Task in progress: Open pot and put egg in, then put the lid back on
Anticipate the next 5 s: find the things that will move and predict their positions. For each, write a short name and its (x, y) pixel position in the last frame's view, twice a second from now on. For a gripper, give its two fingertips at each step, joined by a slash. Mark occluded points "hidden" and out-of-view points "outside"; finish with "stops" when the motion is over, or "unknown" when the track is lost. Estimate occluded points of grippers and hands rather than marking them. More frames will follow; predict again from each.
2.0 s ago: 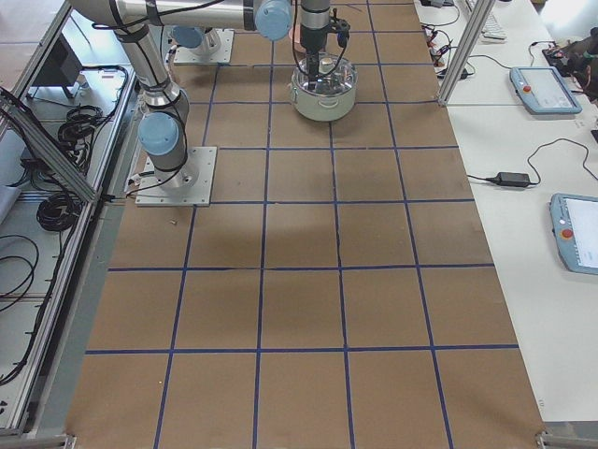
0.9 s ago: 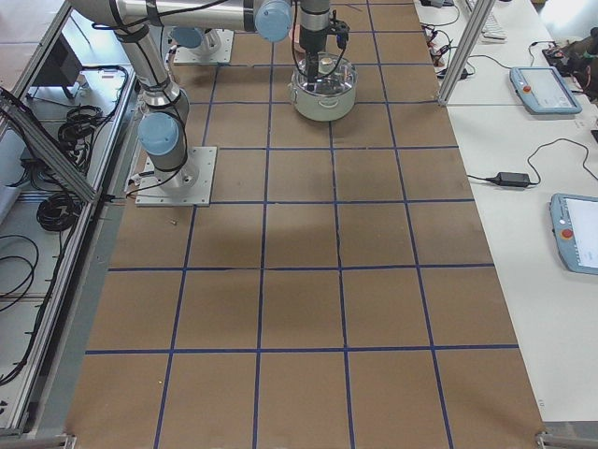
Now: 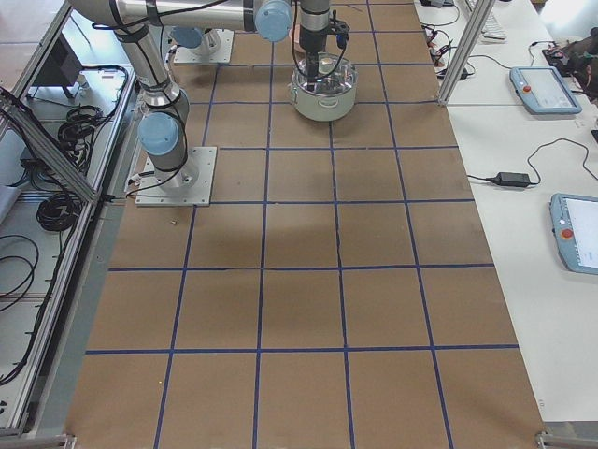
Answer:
robot's left gripper: outside outside outside/(311, 5) (305, 8)/(306, 17) (303, 16)/(304, 26) (300, 22)/(302, 32) (299, 27)/(301, 37) (301, 31)/(303, 41) (303, 33)/(305, 44) stops

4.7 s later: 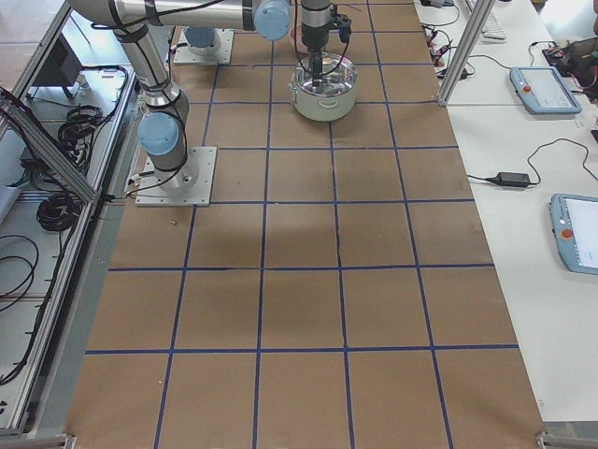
robot's right gripper: (313, 68)/(316, 86) (313, 68)/(316, 86) (313, 68)/(316, 86) (312, 69)/(316, 88) (318, 65)/(321, 83) (331, 46)/(333, 63) (331, 45)/(333, 62) (327, 54)/(328, 71) (326, 59)/(327, 74) (327, 63)/(327, 73) (329, 56)/(330, 65)

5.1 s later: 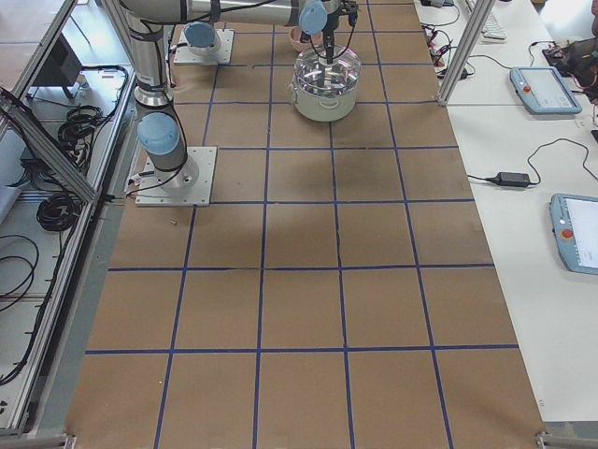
glass pot lid: (328, 68) (327, 68) (324, 73) (320, 81) (317, 90) stops
robot's right gripper: (329, 53)/(330, 63) (328, 54)/(329, 64) (322, 67)/(323, 77) (319, 75)/(320, 85) stops

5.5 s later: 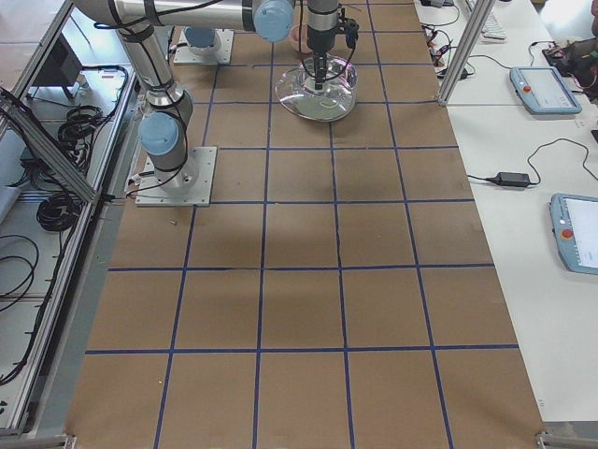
glass pot lid: (316, 92) (316, 92) (316, 92) (315, 92) (315, 92) (315, 93) (314, 94) (314, 94) (315, 91) (318, 82) (322, 73)
robot's left gripper: (309, 36)/(310, 43) (306, 23)/(306, 29) (311, 23)/(312, 30) (319, 52)/(321, 60) (323, 69)/(326, 77) (322, 80)/(324, 88) (321, 80)/(324, 89) (320, 57)/(323, 70) (307, 13)/(307, 25) outside outside
robot's right gripper: (318, 78)/(319, 88) (318, 78)/(319, 89) (318, 78)/(319, 89) (318, 79)/(319, 90) (318, 79)/(319, 90) (317, 79)/(319, 90) (316, 81)/(318, 91) (316, 81)/(318, 91) (318, 76)/(319, 87) (320, 55)/(320, 64) (325, 46)/(325, 55)

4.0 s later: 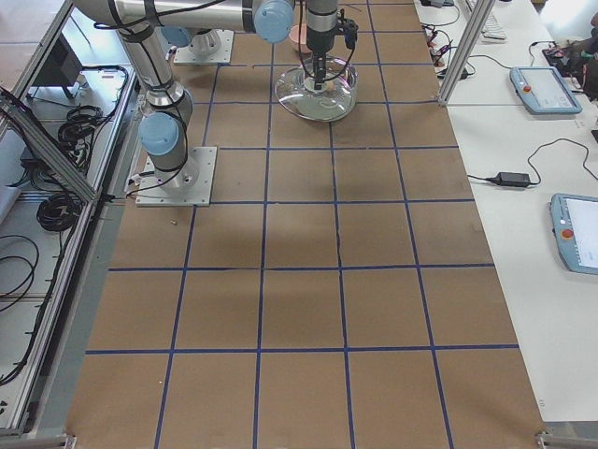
glass pot lid: (315, 92) (318, 82) (321, 73) (325, 64) (322, 70) stops
robot's left gripper: (307, 14)/(307, 27) outside outside stops
robot's right gripper: (317, 77)/(319, 87) (320, 56)/(320, 66) (324, 45)/(324, 55) (327, 48)/(327, 57) (323, 57)/(323, 66) (320, 60)/(320, 69) (322, 60)/(322, 69) (324, 60)/(324, 69) (330, 51)/(332, 68) (336, 52)/(338, 69) (328, 59)/(330, 77)

